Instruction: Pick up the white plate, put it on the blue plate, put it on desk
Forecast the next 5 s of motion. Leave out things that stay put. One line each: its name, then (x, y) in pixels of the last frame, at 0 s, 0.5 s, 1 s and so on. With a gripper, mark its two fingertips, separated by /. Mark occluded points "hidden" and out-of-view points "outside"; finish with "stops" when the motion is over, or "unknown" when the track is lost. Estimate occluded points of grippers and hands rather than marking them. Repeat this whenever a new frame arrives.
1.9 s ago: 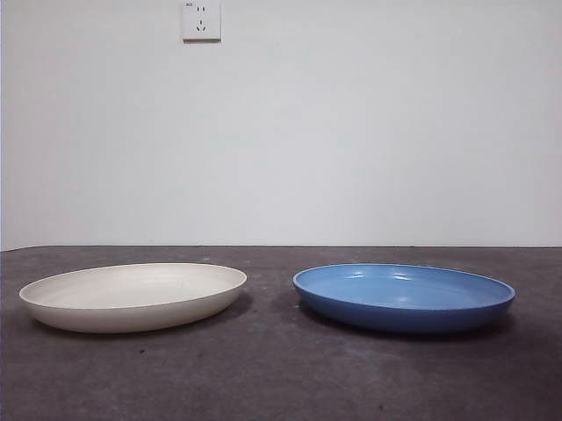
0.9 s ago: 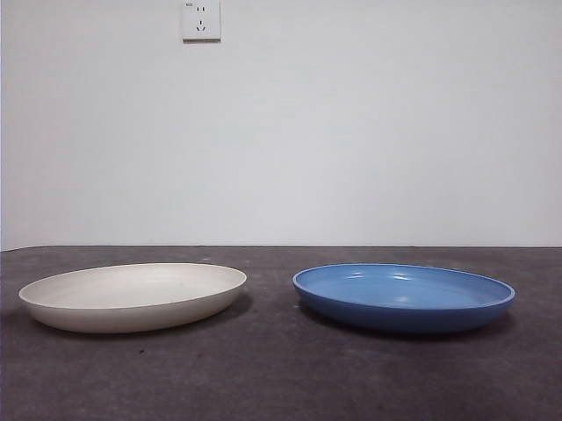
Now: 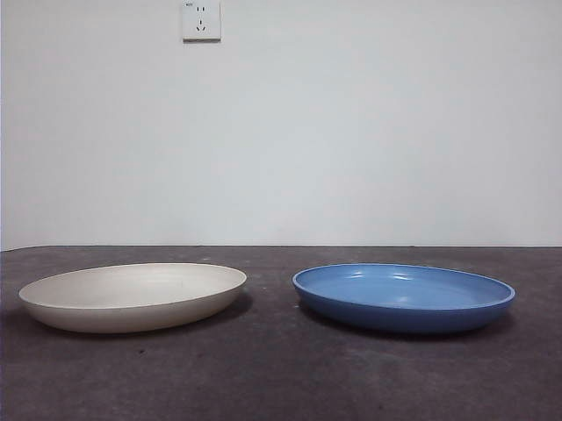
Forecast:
white plate: (133, 297) (133, 297) (133, 297) (133, 297) (133, 297) (133, 297) (134, 299) (138, 295) (169, 222) (255, 160) (348, 198)
left gripper: outside outside (21, 47)/(26, 46) (24, 161)/(57, 153) (3, 258)/(77, 236) (15, 291)/(77, 276) (32, 292)/(59, 289) (45, 282)/(53, 284) (77, 212)/(85, 212) (162, 154)/(169, 154) (251, 187)/(258, 187)

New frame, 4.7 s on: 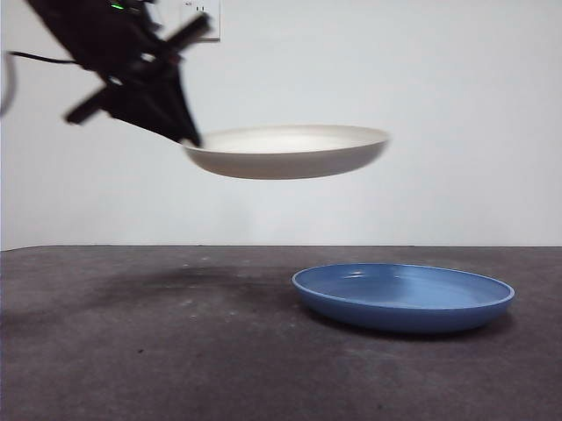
white plate: (286, 152) (374, 218) (390, 256) (402, 285) stops
left gripper: (191, 146)/(199, 146) (275, 204)/(282, 204) (282, 242)/(305, 236) (284, 249)/(322, 236) (224, 133)/(268, 109) (119, 58)/(162, 14) (78, 61)/(115, 1) stops
right gripper: outside outside outside outside outside outside outside (553, 41)/(560, 63) (500, 156)/(557, 184) (468, 253)/(531, 278) (474, 286)/(514, 301)

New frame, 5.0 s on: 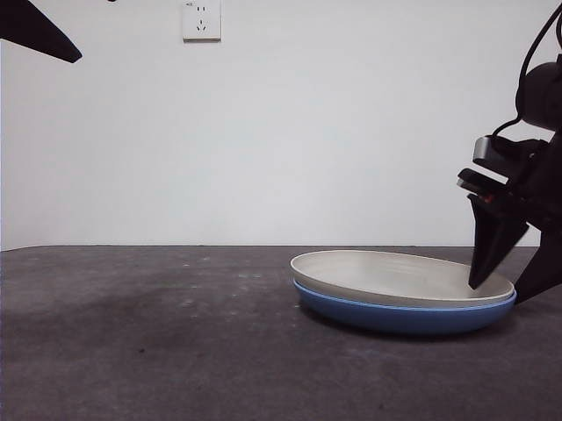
white plate: (402, 285) (402, 279) (395, 259) (358, 192) (310, 214) (275, 249) (262, 278) stops
blue plate: (404, 298) (404, 294) (399, 275) (360, 205) (312, 227) (277, 262) (263, 292) stops
right gripper: (473, 287)/(515, 302) (481, 278)/(506, 284) (480, 257)/(493, 257) (443, 198)/(456, 199) (395, 218)/(407, 219) (363, 252)/(374, 253) (351, 281)/(363, 283) (335, 270)/(370, 286) (356, 161)/(391, 181) (418, 66)/(454, 99) (444, 16)/(478, 61)

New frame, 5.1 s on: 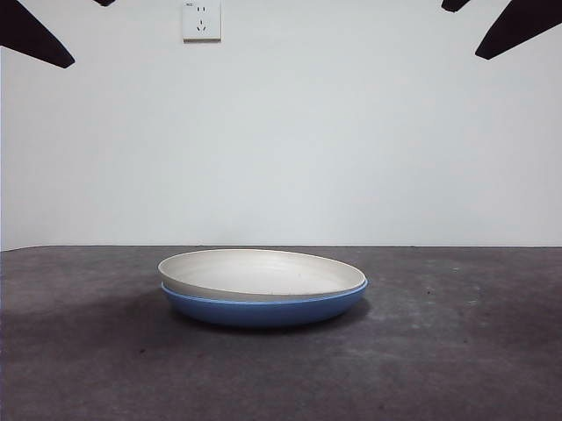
left gripper: (71, 64)/(109, 3) (82, 46)/(98, 23) (86, 39)/(94, 31) (86, 39)/(94, 31) outside outside outside outside outside outside outside
right gripper: (446, 9)/(479, 55) (456, 23)/(471, 43) (460, 29)/(468, 38) (460, 29)/(468, 38) (460, 29)/(468, 38) (460, 29)/(468, 38) (460, 29)/(468, 38) (458, 28)/(466, 37) (454, 27)/(461, 35) stops

